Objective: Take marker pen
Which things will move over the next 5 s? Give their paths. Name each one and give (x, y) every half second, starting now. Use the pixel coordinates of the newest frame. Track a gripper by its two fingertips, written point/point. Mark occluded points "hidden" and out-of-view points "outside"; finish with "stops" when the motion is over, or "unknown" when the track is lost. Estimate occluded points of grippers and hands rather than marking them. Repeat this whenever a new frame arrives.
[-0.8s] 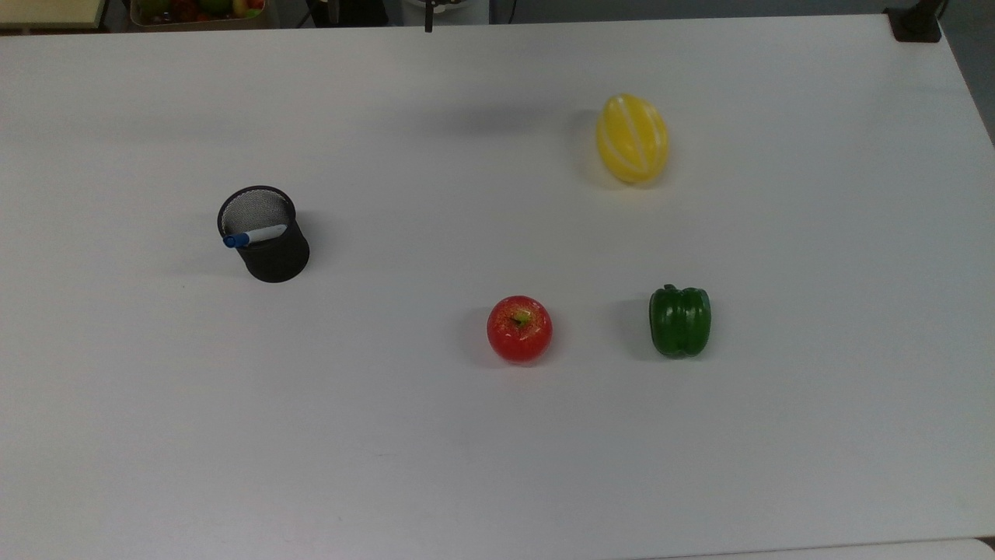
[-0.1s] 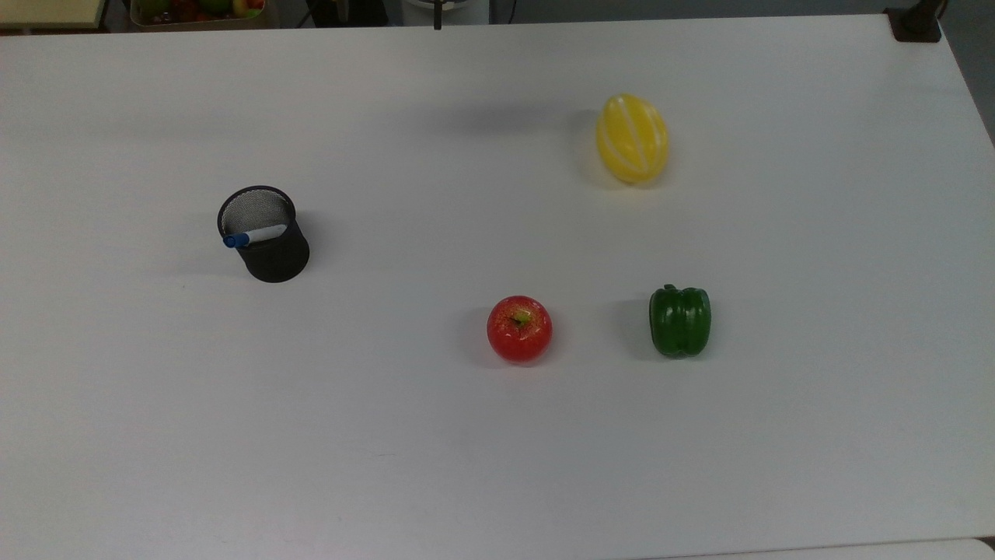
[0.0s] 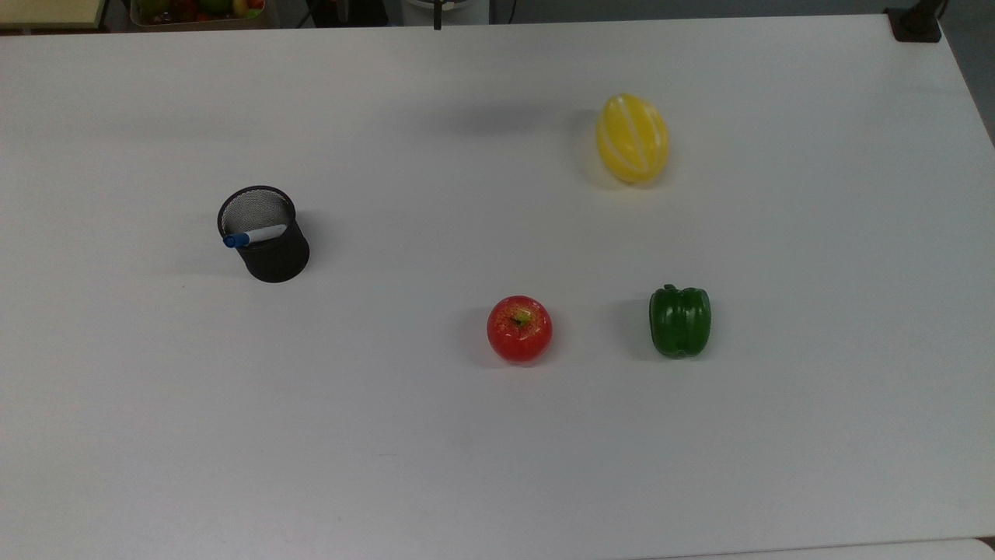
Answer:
white marker with blue cap: (257, 235) (257, 235) (257, 235) (257, 235) (257, 235) (257, 235) (257, 235) (255, 233) (251, 230) (234, 215) (209, 190)
gripper: (350, 17)/(435, 24) (269, 8)/(351, 26) (177, 51)/(255, 75) (164, 127)/(241, 150) (173, 187)/(247, 208) (193, 226)/(264, 244) (215, 247)/(260, 258) (224, 251)/(247, 257) (223, 251)/(239, 255) (205, 237)/(221, 241) (162, 190)/(181, 195)

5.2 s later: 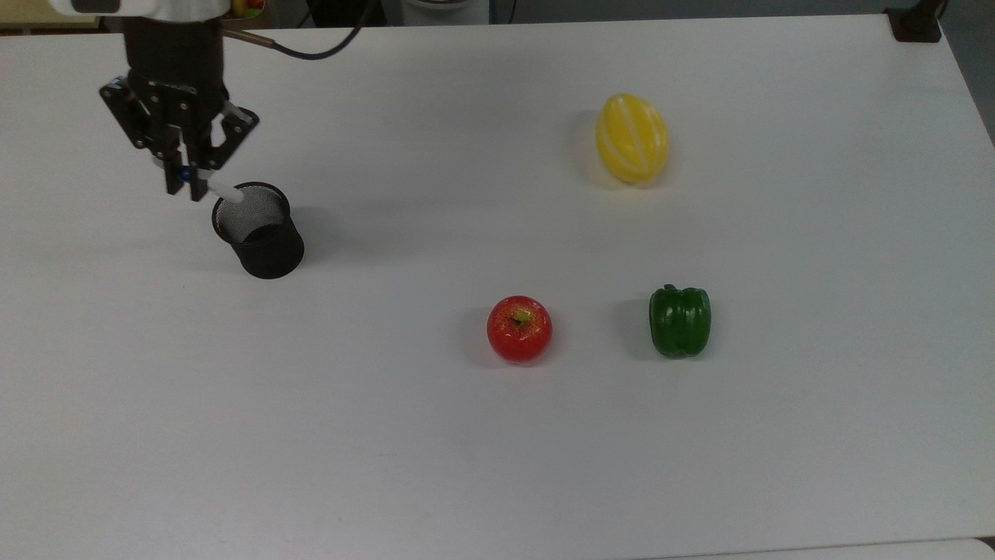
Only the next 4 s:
white marker with blue cap: (213, 185) (382, 190) (481, 153) (495, 160) (493, 166) (493, 200) (505, 203) stops
gripper: (180, 193)/(199, 198) (358, 211)/(376, 214) (468, 177)/(485, 178) (487, 175)/(502, 176) (483, 184)/(498, 185) (470, 183)/(512, 184) (456, 179)/(526, 182) (433, 137)/(509, 142) (373, 45)/(457, 57)

